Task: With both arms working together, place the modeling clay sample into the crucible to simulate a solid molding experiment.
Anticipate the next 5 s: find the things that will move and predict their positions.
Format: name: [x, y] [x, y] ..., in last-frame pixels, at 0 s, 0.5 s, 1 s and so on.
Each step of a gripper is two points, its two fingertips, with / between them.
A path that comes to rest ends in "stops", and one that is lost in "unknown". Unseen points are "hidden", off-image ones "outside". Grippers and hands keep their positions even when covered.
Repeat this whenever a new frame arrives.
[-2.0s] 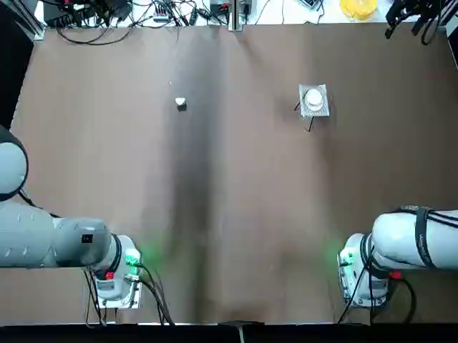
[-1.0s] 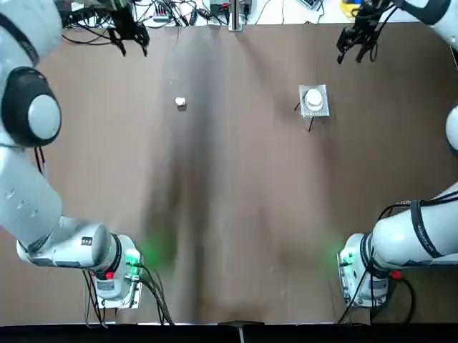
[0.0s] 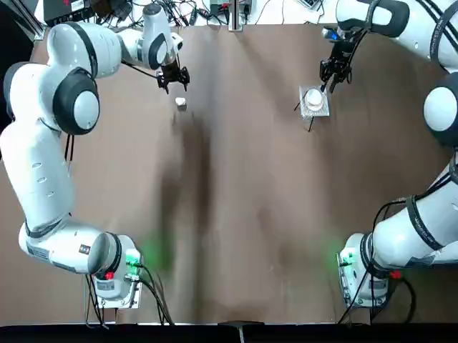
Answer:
white modeling clay lump: [180, 102] [180, 102] [180, 102] [180, 102] [180, 102] [180, 102] [180, 102] [180, 92] [183, 76] [190, 71] [196, 73]
small white crucible: [313, 96] [313, 96] [313, 96] [312, 96] [312, 95] [306, 80] [284, 79] [258, 82] [240, 94] [234, 98] [226, 98]
left gripper: [167, 94]/[186, 91] [170, 100]/[188, 97] [172, 105]/[189, 103] [174, 105]/[187, 103] [175, 105]/[187, 103] [175, 106]/[186, 104] [177, 105]/[185, 103] [177, 95]/[185, 93] [180, 79]/[188, 75] [187, 75]/[195, 70] [194, 78]/[201, 72]
right gripper: [322, 91]/[331, 93] [320, 95]/[326, 97] [318, 98]/[323, 100] [317, 98]/[321, 100] [317, 98]/[319, 99] [312, 82]/[314, 83] [290, 81]/[292, 83] [264, 85]/[266, 88] [244, 98]/[247, 100] [238, 102]/[240, 105] [230, 103]/[232, 105]

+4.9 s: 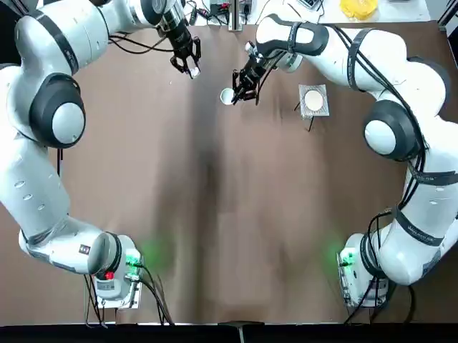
white modeling clay lump: [195, 72] [202, 74] [209, 80] [214, 87] [215, 87] [215, 88] [216, 89] [217, 91] [225, 92] [249, 89] [281, 74]
small white crucible: [228, 96] [221, 101] [215, 100] [215, 94] [215, 94] [215, 94] [216, 93] [217, 92] [225, 92] [249, 89] [281, 74]
left gripper: [192, 77]/[200, 71] [199, 80]/[206, 73] [205, 85]/[212, 78] [210, 92]/[215, 85] [211, 92]/[217, 85] [212, 92]/[218, 85] [211, 93]/[218, 83] [205, 88]/[216, 73] [179, 74]/[195, 56] [138, 56]/[160, 45] [119, 41]/[143, 41]
right gripper: [232, 101]/[234, 104] [224, 106]/[227, 109] [219, 105]/[222, 108] [218, 99]/[221, 101] [218, 99]/[221, 101] [218, 99]/[221, 101] [219, 98]/[222, 100] [219, 97]/[222, 99] [229, 97]/[231, 99] [253, 92]/[256, 94] [286, 76]/[288, 78]

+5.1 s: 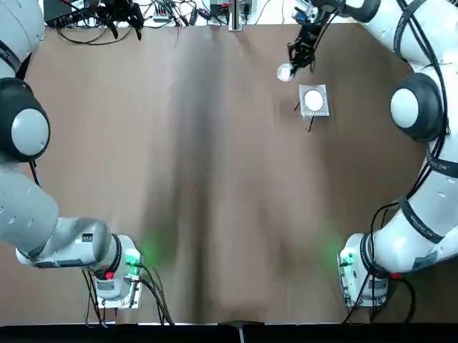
white modeling clay lump: [286, 72] [305, 75] [312, 84] [314, 90] stops
small white crucible: [286, 72] [305, 76] [312, 84] [314, 91] stops
left gripper: [117, 39]/[140, 40] [96, 28]/[121, 27] [84, 26]/[110, 24] [80, 26]/[107, 24] [81, 26]/[108, 25] [86, 26]/[112, 26] [90, 28]/[115, 28] [93, 29]/[119, 32] [93, 29]/[119, 32] [93, 29]/[118, 32] [91, 28]/[116, 30]
right gripper: [291, 74]/[293, 76] [310, 76]/[312, 78] [318, 84]/[320, 86] [319, 91]/[321, 93] [319, 93]/[321, 94] [319, 93]/[322, 94] [320, 91]/[324, 92] [321, 87]/[325, 89] [326, 68]/[330, 70] [342, 41]/[354, 40] [350, 29]/[369, 27]

